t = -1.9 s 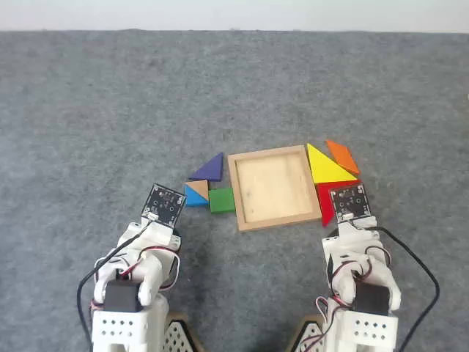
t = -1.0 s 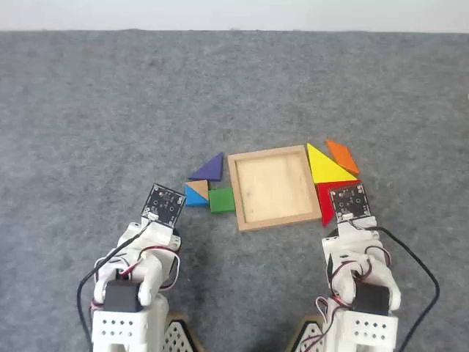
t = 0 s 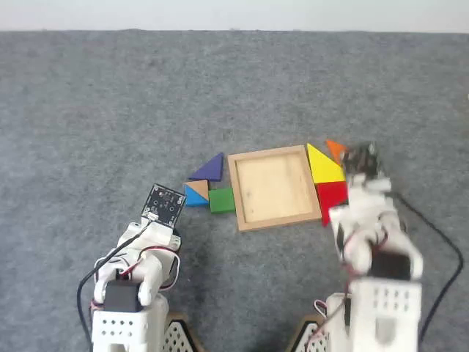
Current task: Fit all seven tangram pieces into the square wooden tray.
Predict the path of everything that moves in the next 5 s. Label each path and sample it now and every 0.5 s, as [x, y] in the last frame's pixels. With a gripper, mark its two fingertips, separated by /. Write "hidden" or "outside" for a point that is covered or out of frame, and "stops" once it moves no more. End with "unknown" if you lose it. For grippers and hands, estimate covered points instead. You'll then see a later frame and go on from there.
large yellow triangle: [327, 167] [327, 167] [327, 167] [335, 168] hidden hidden hidden hidden [369, 174] stops
large red triangle: [334, 198] [334, 198] [334, 198] [334, 199] [335, 203] [335, 210] [336, 216] [336, 222] [335, 227] stops
orange parallelogram: [342, 157] hidden hidden hidden hidden hidden hidden hidden [356, 148] hidden hidden
right gripper: [349, 211]/[355, 210] [332, 181]/[338, 179] [320, 171]/[326, 167] [326, 172]/[332, 169] [339, 178]/[344, 175] [347, 187]/[353, 183] [356, 196]/[362, 192] [363, 199]/[368, 196] [367, 199]/[373, 197] [356, 180]/[368, 179] [347, 165]/[371, 167]

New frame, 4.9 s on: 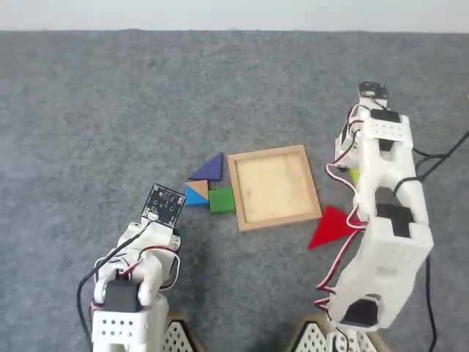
large yellow triangle: [369, 174] [369, 174] [369, 174] [369, 174] [369, 174] [369, 174] [369, 174] [370, 174] [363, 170] [319, 166] [287, 168]
right gripper: [347, 166]/[369, 167] [347, 163]/[377, 166] [348, 164]/[378, 169] [348, 166]/[378, 171] [348, 167]/[378, 173] [348, 168]/[378, 174] [349, 168]/[379, 174] [349, 169]/[379, 175] [343, 166]/[371, 170] [296, 167]/[325, 161] [263, 173]/[290, 160]

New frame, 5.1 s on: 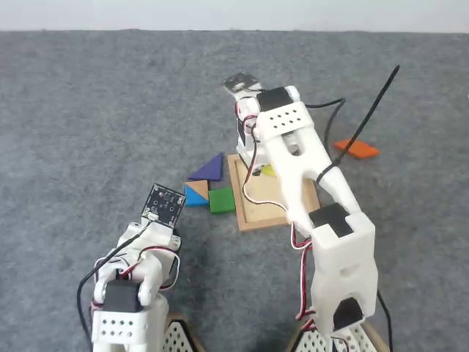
large yellow triangle: [283, 168] [281, 160] [276, 162] [272, 165] [267, 167] stops
large red triangle: [335, 227] [335, 227] [335, 227] [335, 227] [335, 227] [335, 227] [335, 227] [338, 218] [338, 202] stops
right gripper: [259, 174]/[286, 160] [275, 175]/[280, 149] [280, 173]/[289, 148] [286, 171]/[298, 148] [291, 169]/[307, 147] [320, 204]/[333, 196] [336, 233]/[343, 230] [346, 231]/[353, 230] [355, 193]/[361, 193] [326, 180]/[335, 182] [317, 181]/[332, 188]

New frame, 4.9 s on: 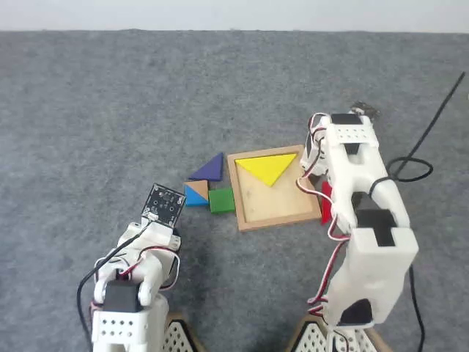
right gripper: [317, 180]/[331, 186] [317, 183]/[339, 193] [324, 182]/[350, 194] [327, 175]/[362, 186] [325, 183]/[360, 193] [323, 190]/[359, 198] [324, 188]/[359, 195] [326, 177]/[362, 186] [325, 185]/[359, 194] [325, 179]/[356, 193] [323, 178]/[352, 193]

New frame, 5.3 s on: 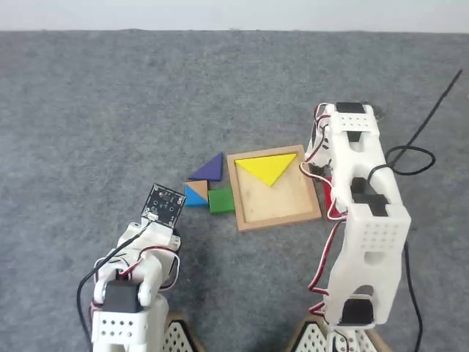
large red triangle: [339, 191] [337, 190] [358, 208] [372, 210] [372, 212] [373, 215] [374, 216] [374, 209] [375, 206] [375, 207] [367, 209]
right gripper: [320, 181]/[350, 194] [320, 180]/[346, 192] [322, 174]/[350, 183] [350, 185]/[380, 193] [352, 203]/[380, 207] [354, 220]/[383, 222] [354, 221]/[385, 224] [354, 206]/[385, 210] [356, 198]/[386, 203] [358, 198]/[388, 205] [345, 196]/[377, 200]

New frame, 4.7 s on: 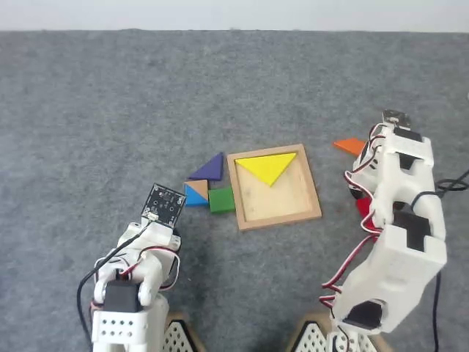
large red triangle: [375, 207] [361, 210] [360, 214] [360, 214] [359, 214] [359, 213] [359, 213] [359, 213] [359, 213] [359, 212] [361, 208]
right gripper: [358, 198]/[388, 205] [336, 195]/[370, 197] [335, 194]/[369, 191] [335, 203]/[368, 199] [335, 213]/[368, 207] [331, 211]/[364, 204] [326, 203]/[359, 194] [328, 207]/[361, 197] [335, 217]/[366, 206] [334, 219]/[364, 207] [338, 210]/[367, 202]

